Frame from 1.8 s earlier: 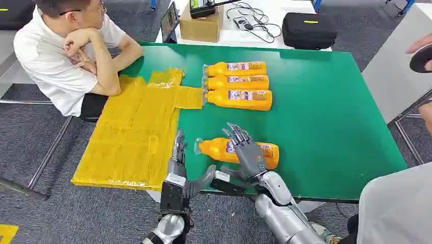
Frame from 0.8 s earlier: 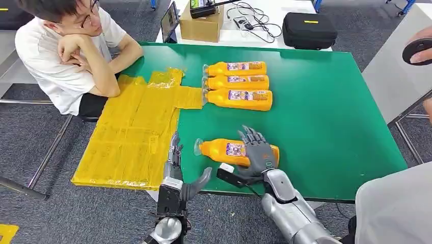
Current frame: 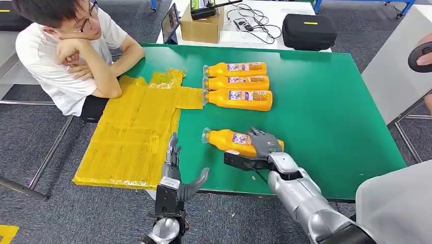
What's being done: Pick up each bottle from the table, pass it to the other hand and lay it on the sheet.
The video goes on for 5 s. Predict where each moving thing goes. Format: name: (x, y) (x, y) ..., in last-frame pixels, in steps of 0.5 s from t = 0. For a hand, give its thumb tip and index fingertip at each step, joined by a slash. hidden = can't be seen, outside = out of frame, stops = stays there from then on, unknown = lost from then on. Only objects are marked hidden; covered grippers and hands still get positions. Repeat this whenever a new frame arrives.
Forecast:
orange bottle: (244, 143) (243, 129) (232, 125) (209, 139) (194, 155) (185, 164) (186, 164) (188, 166) (180, 157) (172, 148) (164, 139)
white device with black end: (425, 58) hidden hidden hidden hidden hidden hidden hidden hidden (405, 40) (386, 58)
left robot hand: (207, 169)/(175, 134) (199, 165)/(171, 140) (199, 168)/(174, 142) (203, 173)/(177, 142) (196, 170)/(171, 147) (195, 169)/(171, 152) (194, 180)/(172, 156) (195, 172)/(182, 150) (187, 161)/(170, 143) (178, 150)/(157, 137) (172, 143)/(156, 127)
right robot hand: (244, 157)/(248, 131) (244, 149)/(252, 122) (234, 149)/(245, 119) (213, 164)/(222, 131) (202, 178)/(204, 145) (199, 185)/(194, 154) (201, 185)/(196, 156) (203, 185)/(196, 157) (206, 186)/(203, 149) (209, 186)/(209, 141) (217, 186)/(218, 136)
seated person's left hand (as seen in image): (63, 50)/(59, 62) (63, 49)/(59, 59) (65, 47)/(59, 57) (66, 46)/(59, 55) (66, 44)/(59, 53) (69, 40)/(61, 49) (66, 43)/(60, 53) (65, 43)/(58, 52) (120, 55)/(121, 59) (174, 68)/(183, 67) (205, 81)/(219, 79)
human hand with red bracelet: (417, 63)/(419, 44) outside outside outside outside outside outside (428, 131)/(416, 138) (410, 79)/(389, 97) (392, 28)/(362, 56) (366, 27)/(337, 51)

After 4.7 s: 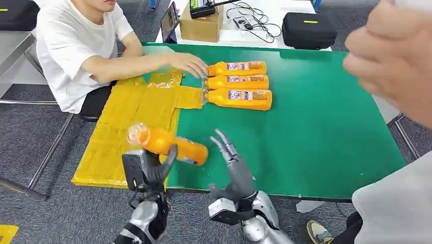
orange bottle: (169, 144) (160, 135) (152, 126) (150, 133) (152, 140) (153, 139) (148, 117) (144, 96) (142, 87) stops
orange bottle: (240, 100) (241, 103) (243, 106) (244, 139) (240, 160) (240, 160) (240, 160) (240, 160) (238, 156) (236, 149) (232, 147)
white device with black end: (405, 40) (373, 70) (341, 99) (352, 101) (401, 73) hidden hidden (397, 63) (397, 62) (397, 62) (408, 49)
left robot hand: (175, 146)/(153, 135) (171, 141)/(158, 123) (167, 136)/(163, 110) (172, 138)/(168, 116) (187, 138)/(174, 117) (196, 151)/(181, 117) (176, 149)/(146, 117) (155, 148)/(111, 116) (156, 147)/(110, 113) (173, 146)/(132, 108) (188, 150)/(153, 108)
right robot hand: (211, 187)/(211, 137) (222, 185)/(223, 135) (233, 184)/(235, 133) (233, 183)/(234, 134) (231, 184)/(232, 135) (231, 185)/(233, 137) (241, 182)/(244, 140) (250, 179)/(256, 143) (252, 172)/(258, 141) (250, 162)/(254, 136) (246, 159)/(249, 135)
seated person's left hand (as seen in image): (196, 73)/(208, 70) (210, 86)/(226, 85) (225, 100)/(245, 101) (228, 129)/(246, 128) (204, 126)/(218, 127) (125, 61)/(134, 64) (123, 67)/(128, 73) (122, 73)/(122, 82) (121, 76)/(120, 86) stops
seated person's right hand (as seen in image): outside outside (105, 91)/(105, 101) (104, 91)/(104, 101) (106, 91)/(106, 101) (105, 91)/(104, 101) (102, 85)/(100, 94) (100, 78)/(95, 88) (103, 56)/(100, 62) (109, 24)/(111, 24) (112, 4)/(116, 0)
human hand with red bracelet: (385, 7)/(351, 39) (354, 40)/(328, 59) (323, 73)/(304, 80) (337, 77)/(317, 83) (395, 54)/(369, 58) outside outside (387, 72)/(375, 59) (389, 72)/(375, 60) (392, 71)/(375, 62) (404, 47)/(389, 48)

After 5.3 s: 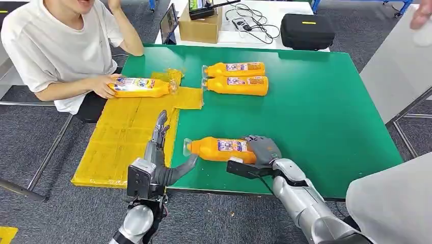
orange bottle: (228, 150) (252, 124) (236, 122) (200, 137) (185, 153) (170, 168) (161, 178) (160, 178) (161, 174) (170, 162) (165, 150)
orange bottle: (238, 85) (238, 85) (238, 85) (238, 85) (238, 85) (238, 85) (238, 85) (238, 85) (238, 85) (238, 85) (245, 103)
white device with black end: (425, 28) hidden hidden hidden hidden hidden hidden hidden hidden (399, 139) (349, 110)
left robot hand: (196, 156)/(165, 111) (190, 165)/(162, 129) (191, 176)/(160, 141) (194, 185)/(159, 146) (193, 186)/(163, 144) (192, 186)/(167, 142) (191, 187)/(173, 145) (189, 188)/(177, 153) (186, 185)/(165, 156) (174, 177)/(162, 144) (166, 167)/(164, 133)
right robot hand: (243, 164)/(246, 137) (253, 144)/(273, 119) (241, 146)/(261, 114) (218, 162)/(227, 119) (210, 176)/(211, 134) (201, 190)/(195, 149) (196, 198)/(184, 158) (197, 196)/(176, 157) (193, 196)/(174, 156) (196, 194)/(195, 152) (202, 192)/(204, 145)
seated person's left hand (as seen in image): (120, 76)/(119, 85) (121, 76)/(119, 85) (122, 75)/(120, 85) (130, 75)/(129, 84) (163, 73)/(169, 78) (197, 71)/(209, 72) (220, 74)/(236, 74) (224, 81)/(240, 82) (223, 80)/(239, 81) (223, 80)/(240, 81) (230, 98)/(249, 99)
seated person's right hand (as seen in image): (110, 3)/(113, 0) (97, 63)/(98, 70) (93, 88)/(93, 99) (95, 88)/(95, 99) (95, 88)/(95, 100) (96, 89)/(96, 101) (97, 89)/(97, 102) (99, 89)/(100, 103) (100, 89)/(102, 102) stops
human hand with red bracelet: (420, 13)/(412, 26) outside outside outside outside outside outside outside outside (399, 118)/(376, 115) (344, 82)/(322, 84)

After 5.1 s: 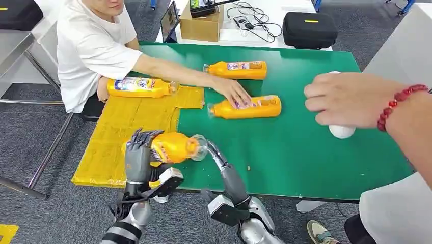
orange bottle: (163, 148) (157, 140) (153, 136) (154, 135) (146, 123) (140, 111) (138, 103) stops
orange bottle: (246, 108) (245, 154) (245, 155) (246, 156) (246, 156) (246, 156) (246, 156) (243, 153) (236, 147) (223, 147) (222, 134)
white device with black end: (340, 106) (324, 115) (347, 106) (366, 61) hidden hidden (407, 58) (386, 78) (391, 89) (415, 63) hidden
left robot hand: (165, 165)/(163, 131) (169, 150)/(162, 125) (167, 145)/(160, 120) (166, 141)/(157, 108) (147, 117)/(120, 81) (137, 116)/(99, 82) (143, 142)/(105, 114) (161, 149)/(128, 121) (179, 152)/(151, 121) (182, 152)/(154, 127) (188, 157)/(163, 137)
right robot hand: (203, 191)/(205, 144) (197, 193)/(214, 149) (199, 193)/(219, 149) (203, 193)/(217, 153) (214, 192)/(219, 155) (229, 187)/(236, 152) (246, 177)/(263, 142) (250, 167)/(262, 133) (248, 160)/(254, 133) (240, 162)/(240, 138) (231, 158)/(241, 132)
seated person's left hand (as seen in image): (232, 102)/(252, 103) (229, 144)/(250, 142) (207, 125)/(223, 128) (115, 70)/(120, 80) (111, 92)/(115, 102) (108, 101)/(114, 111) (99, 112)/(103, 122) (92, 100)/(93, 108) (87, 88)/(91, 96) (84, 98)/(90, 104) (84, 102)/(91, 105)
seated person's right hand (as seen in image): (102, 89)/(103, 101) (101, 90)/(102, 102) (102, 91)/(102, 102) (105, 91)/(107, 101) (112, 84)/(121, 89) (116, 79)/(129, 80) (103, 80)/(106, 86) (95, 84)/(91, 93) (98, 85)/(97, 96) stops
human hand with red bracelet: (334, 77)/(313, 81) (311, 89)/(289, 95) (343, 80)/(316, 88) (393, 35)/(337, 46) outside outside (405, 67)/(388, 52) (381, 88)/(368, 73) (391, 98)/(373, 89) (411, 79)/(403, 59) outside

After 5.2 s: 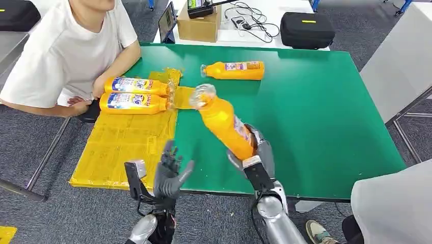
orange bottle: (225, 124) (181, 158) (172, 161) (164, 164) (161, 158) (160, 142) (167, 139) stops
orange bottle: (236, 69) (236, 69) (236, 69) (236, 69) (236, 69) (236, 70) (240, 83) (250, 124) (255, 143) (250, 150) (242, 157)
white device with black end: hidden hidden hidden hidden (406, 157) (343, 155) (312, 166) (312, 161) (331, 157) (370, 134) (413, 107)
left robot hand: (193, 162)/(170, 141) (199, 176)/(174, 150) (189, 174)/(174, 150) (180, 171)/(173, 150) (182, 165)/(156, 144) (177, 149)/(147, 131) (177, 151)/(157, 127) (172, 149)/(166, 123) (174, 146)/(168, 121) (177, 144)/(170, 119) (180, 144)/(171, 118)
right robot hand: (228, 153)/(246, 125) (208, 179)/(206, 144) (200, 186)/(195, 148) (192, 192)/(185, 151) (190, 195)/(186, 157) (193, 192)/(188, 158) (193, 193)/(188, 160) (191, 192)/(185, 160) (189, 194)/(183, 162) stops
seated person's left hand (as seen in image): (84, 102)/(90, 104) (84, 102)/(91, 104) (84, 100)/(91, 103) (84, 99)/(90, 102) (146, 46)/(155, 50) (225, 61)/(238, 57) (229, 80)/(244, 77) (236, 120)/(254, 116) (240, 137)/(260, 133) (203, 110)/(220, 107) (156, 73)/(169, 71)
seated person's right hand (as seen in image): (97, 86)/(96, 98) (97, 86)/(96, 98) (96, 86)/(95, 98) (95, 86)/(95, 98) (97, 86)/(96, 97) (98, 86)/(98, 98) (97, 87)/(97, 98) (98, 89)/(98, 99) (100, 92)/(100, 100) (103, 91)/(101, 100) (106, 89)/(103, 99)
human hand with red bracelet: outside outside outside outside (393, 138)/(361, 165) (353, 125)/(315, 138) (312, 134)/(280, 144) (305, 132)/(280, 140) (323, 127)/(297, 133) (367, 96)/(343, 106) (417, 60)/(395, 74)

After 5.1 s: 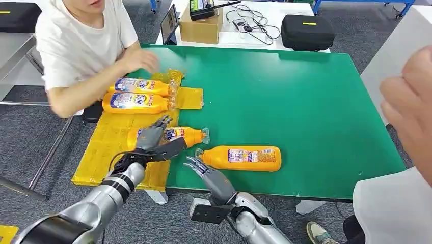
orange bottle: (167, 137) (163, 137) (141, 127) (127, 120) stops
orange bottle: (240, 158) (240, 158) (240, 158) (240, 158) (240, 158) (239, 157) (233, 152) (229, 148) (230, 145) (255, 126) (275, 111)
white device with black end: (422, 101) hidden (431, 44) (420, 50) (401, 62) (384, 77) (387, 85) (395, 83) (409, 50) hidden hidden
left robot hand: (181, 144)/(171, 117) (182, 141)/(162, 103) (180, 143)/(150, 103) (191, 164)/(159, 123) (203, 182)/(174, 138) (208, 184)/(180, 138) (214, 182)/(187, 135) (215, 181)/(189, 134) (210, 178)/(184, 134) (194, 170)/(167, 136) (182, 163)/(153, 137)
right robot hand: (190, 195)/(184, 163) (195, 198)/(186, 166) (202, 196)/(203, 158) (231, 186)/(241, 147) (257, 177)/(268, 140) (256, 173)/(265, 136) (251, 166)/(257, 133) (246, 163)/(249, 137) (244, 160)/(247, 137) (257, 152)/(272, 130) (268, 146)/(292, 125)
seated person's left hand (as seen in image): (147, 66)/(159, 63) (128, 102)/(130, 112) (111, 114)/(113, 128) (91, 108)/(93, 120) (83, 110)/(84, 118) (80, 109)/(80, 116) stops
seated person's right hand (as seen in image): (107, 89)/(103, 98) (92, 87)/(99, 95) (93, 88)/(102, 95) (91, 94)/(96, 103) (85, 100)/(87, 111) stops
human hand with red bracelet: (427, 53)/(405, 67) outside (431, 50)/(427, 30) (416, 57)/(406, 40) (394, 71)/(378, 58) (378, 87)/(363, 74) (381, 96)/(368, 81) (391, 89)/(374, 80) (407, 42)/(385, 46) outside outside

